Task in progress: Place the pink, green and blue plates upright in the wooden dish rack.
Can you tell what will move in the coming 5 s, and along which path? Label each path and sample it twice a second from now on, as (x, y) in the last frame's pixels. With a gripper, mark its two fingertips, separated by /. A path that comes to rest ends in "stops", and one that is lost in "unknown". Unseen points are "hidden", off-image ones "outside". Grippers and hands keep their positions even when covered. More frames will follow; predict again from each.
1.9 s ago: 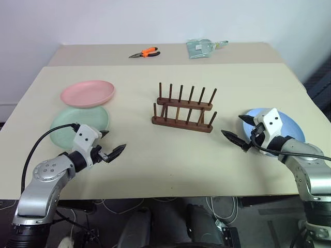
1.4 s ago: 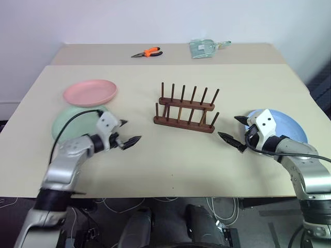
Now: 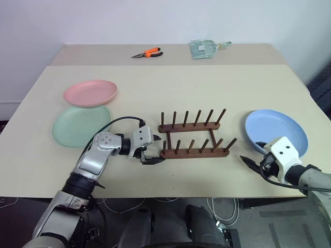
wooden dish rack: (195, 137) (196, 126) (197, 114) (197, 111) stops
pink plate: (89, 94) (89, 94) (89, 94) (89, 94) (89, 94) (100, 98) (117, 105) (135, 112) (139, 113) stops
green plate: (81, 126) (81, 126) (81, 126) (81, 126) (81, 126) (81, 126) (79, 126) (78, 126) (77, 122) (76, 117) (77, 116)
left gripper: (165, 160)/(161, 139) (167, 147)/(163, 134) (169, 135)/(166, 130) (138, 122)/(133, 120) (88, 107)/(83, 107) (88, 110)/(83, 109) (100, 111)/(97, 111) (113, 111)/(110, 114) (118, 110)/(115, 115) (122, 109)/(117, 114) (127, 103)/(122, 111)
right gripper: (239, 156)/(255, 143) (227, 145)/(238, 136) (215, 135)/(221, 130) (203, 138)/(214, 128) (192, 143)/(206, 128) (189, 138)/(202, 120) (186, 129)/(199, 107) (184, 119)/(195, 94) (185, 120)/(195, 96) (186, 124)/(197, 100) (187, 127)/(199, 104)

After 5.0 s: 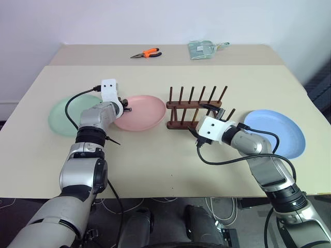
wooden dish rack: (197, 111) (204, 106) (204, 106) (204, 106) (205, 104) (207, 101) stops
pink plate: (139, 113) (148, 106) (139, 96) (132, 75) (136, 89) (140, 84) (164, 73) (172, 69) (224, 58) (244, 69) (241, 86)
left gripper: (127, 103)/(122, 111) (127, 103)/(125, 105) (116, 89)/(115, 92) (106, 68)/(105, 72) (110, 77)/(109, 81) (113, 73)/(112, 76) (135, 61)/(133, 61) (149, 51)/(140, 54) (150, 85)/(135, 80) (168, 125)/(154, 112) (171, 130)/(156, 114)
right gripper: (187, 127)/(199, 104) (187, 126)/(199, 103) (185, 123)/(197, 100) (198, 131)/(211, 120) (218, 128)/(223, 123) (210, 121)/(218, 114) (182, 109)/(182, 99) (171, 101)/(168, 93) (219, 73)/(219, 68) (241, 65)/(244, 62) (242, 58)/(253, 61)

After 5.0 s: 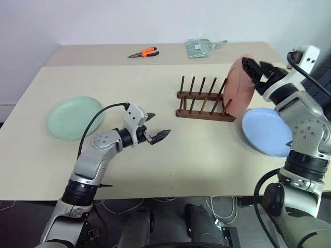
green plate: (75, 117) (75, 117) (77, 116) (129, 79) (158, 59) (178, 46) (211, 50) (218, 59) (217, 70) (218, 78) (218, 84)
left gripper: (171, 130)/(156, 114) (73, 117)/(54, 118) (68, 127)/(61, 130) (106, 82)/(102, 84) (95, 63)/(85, 67) (72, 54)/(53, 61) (137, 116)/(124, 109) (157, 134)/(146, 123) (163, 137)/(153, 125) (170, 140)/(161, 128) (175, 143)/(167, 130)
right gripper: (242, 58)/(253, 61) (183, 87)/(200, 60) (157, 114)/(169, 83) (155, 119)/(161, 90) (162, 104)/(168, 85) (171, 84)/(176, 79) (202, 67)/(208, 66) (211, 67)/(217, 66) (219, 88)/(228, 86) (234, 120)/(247, 114) (252, 143)/(261, 137)

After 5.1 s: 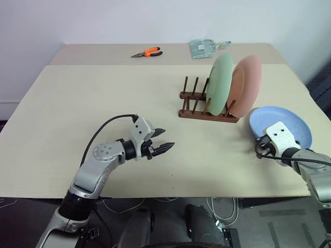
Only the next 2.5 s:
blue plate: (281, 130) (294, 54) (210, 23) (192, 57) (194, 75) (194, 82)
left gripper: (175, 143)/(166, 130) (164, 138)/(154, 127) (139, 127)/(128, 118) (139, 129)/(128, 119) (143, 129)/(132, 120) (143, 131)/(131, 121)
right gripper: (257, 140)/(260, 137) (278, 62)/(285, 61) (221, 7)/(229, 7) (190, 40)/(195, 41) (208, 35)/(221, 30) (231, 66)/(245, 55)

